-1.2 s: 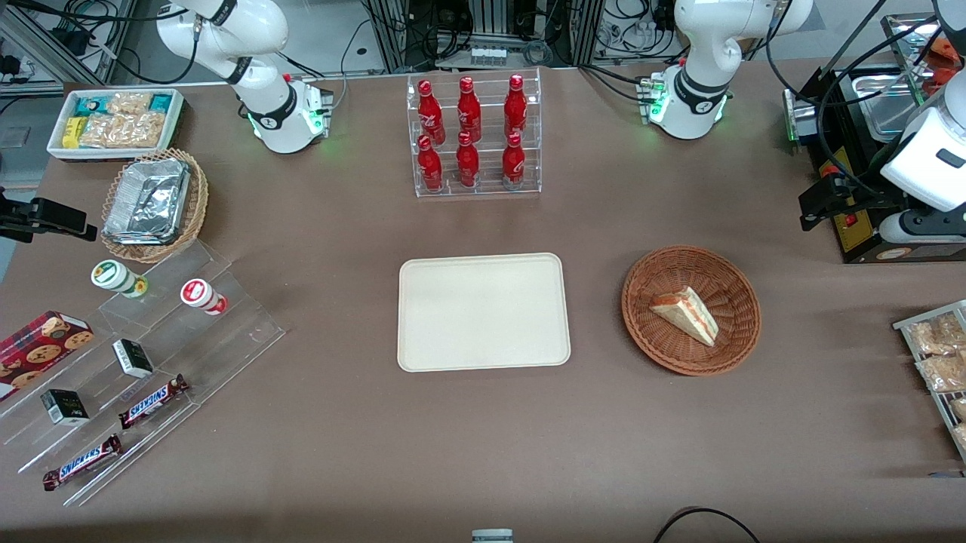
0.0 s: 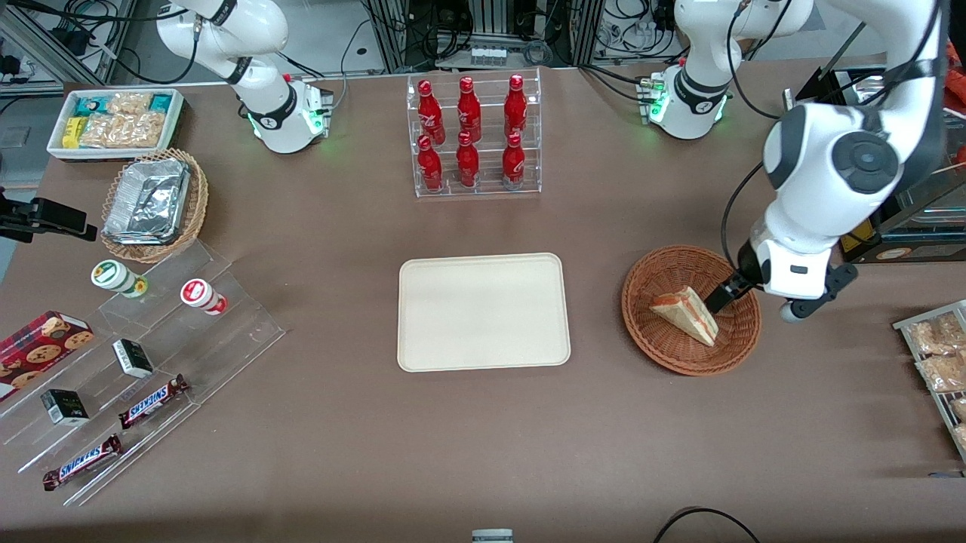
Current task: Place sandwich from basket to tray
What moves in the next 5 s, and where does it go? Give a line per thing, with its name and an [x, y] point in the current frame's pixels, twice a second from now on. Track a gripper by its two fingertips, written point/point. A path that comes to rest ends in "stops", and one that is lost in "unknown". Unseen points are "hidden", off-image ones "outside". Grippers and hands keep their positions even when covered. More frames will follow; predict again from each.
triangular sandwich: [687, 314] [687, 314] [687, 314] [687, 314] [687, 314] [657, 309] [593, 299] [528, 289] [506, 293] [491, 299] [477, 305]
gripper: [712, 309]/[746, 281] [692, 304]/[714, 271] [668, 315]/[688, 283] [675, 319]/[694, 286] [676, 316]/[687, 297] [682, 299]/[687, 291] [613, 276]/[620, 271] [517, 259]/[525, 258] [483, 280]/[491, 279] [478, 284]/[485, 284] [476, 286]/[483, 286]

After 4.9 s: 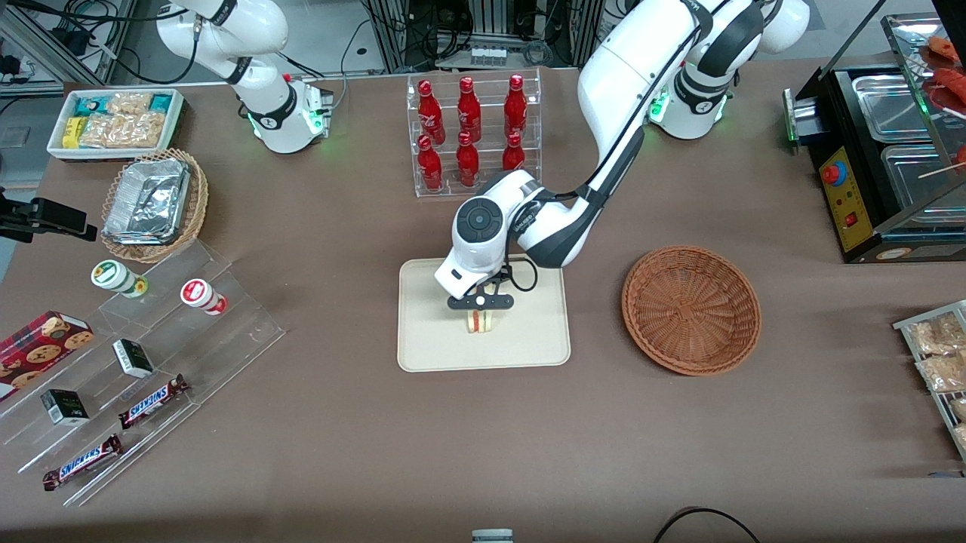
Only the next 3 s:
gripper: [477, 285]/[483, 285] [464, 290]/[490, 290] [485, 281]/[533, 274] [628, 255]/[684, 238] [759, 209]/[824, 202] [811, 186]/[879, 187] [833, 195]/[904, 198]

